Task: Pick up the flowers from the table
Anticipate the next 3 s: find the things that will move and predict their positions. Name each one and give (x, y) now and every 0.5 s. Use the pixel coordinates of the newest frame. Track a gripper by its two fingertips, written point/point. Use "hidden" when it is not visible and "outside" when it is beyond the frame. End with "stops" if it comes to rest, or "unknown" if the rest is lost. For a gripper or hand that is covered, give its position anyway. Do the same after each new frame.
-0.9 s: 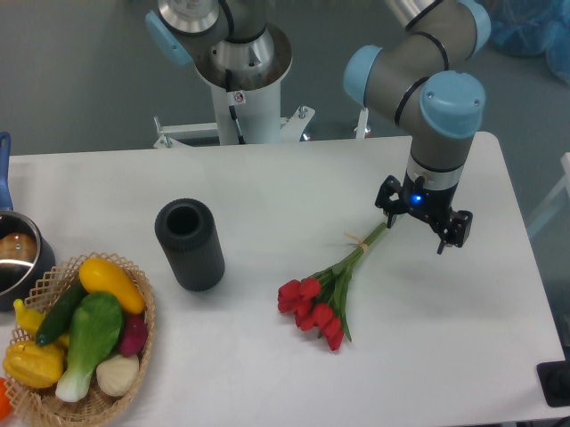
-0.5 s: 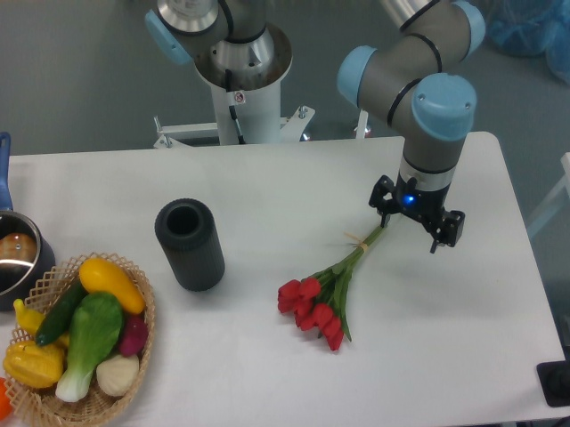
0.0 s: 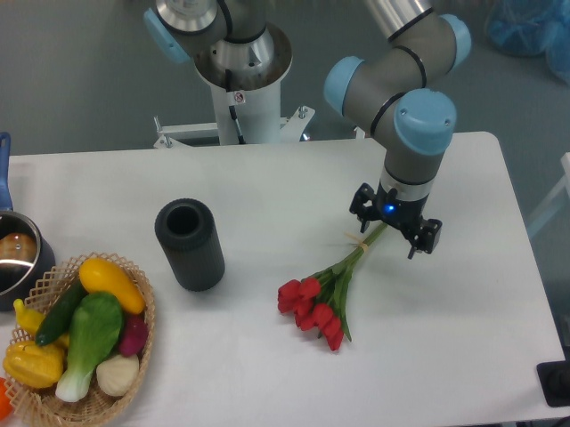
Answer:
bunch of red tulips: (334, 281) (334, 281) (334, 281) (332, 281) (361, 283) (390, 278) (405, 270)
gripper: (410, 253)/(366, 230) (382, 263)/(342, 237) (353, 286)/(315, 261) (330, 284)/(322, 279) (356, 287)/(356, 287) (387, 282)/(387, 282) unknown

